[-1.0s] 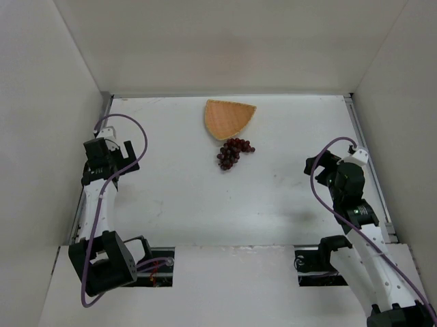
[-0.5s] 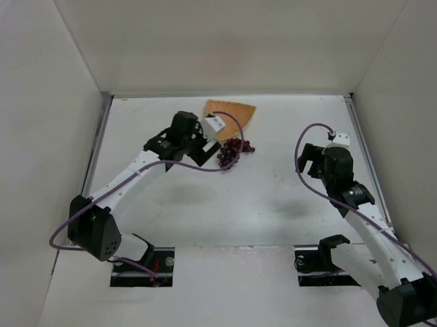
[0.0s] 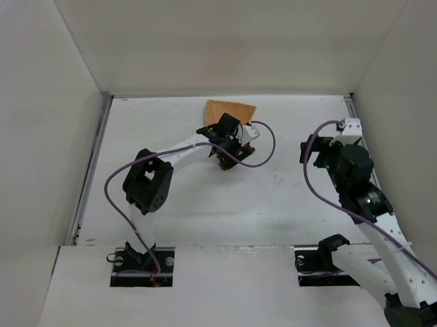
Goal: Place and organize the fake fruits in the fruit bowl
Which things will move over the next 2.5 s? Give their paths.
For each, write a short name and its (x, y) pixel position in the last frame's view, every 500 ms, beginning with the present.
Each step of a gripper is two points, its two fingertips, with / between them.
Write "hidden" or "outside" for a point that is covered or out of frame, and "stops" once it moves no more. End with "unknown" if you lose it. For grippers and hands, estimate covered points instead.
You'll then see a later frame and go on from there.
dark red grape bunch: (234, 153) (238, 148) (239, 125) (227, 108) (223, 111) (222, 112)
left gripper: (247, 154)/(233, 143) (242, 149)/(234, 141) (243, 123)/(235, 116) (225, 97)/(213, 92) (185, 69)/(164, 63) (138, 116)/(120, 117)
right gripper: (302, 162)/(316, 166) (307, 171)/(320, 178) (297, 171)/(309, 180) (296, 168)/(308, 177) stops

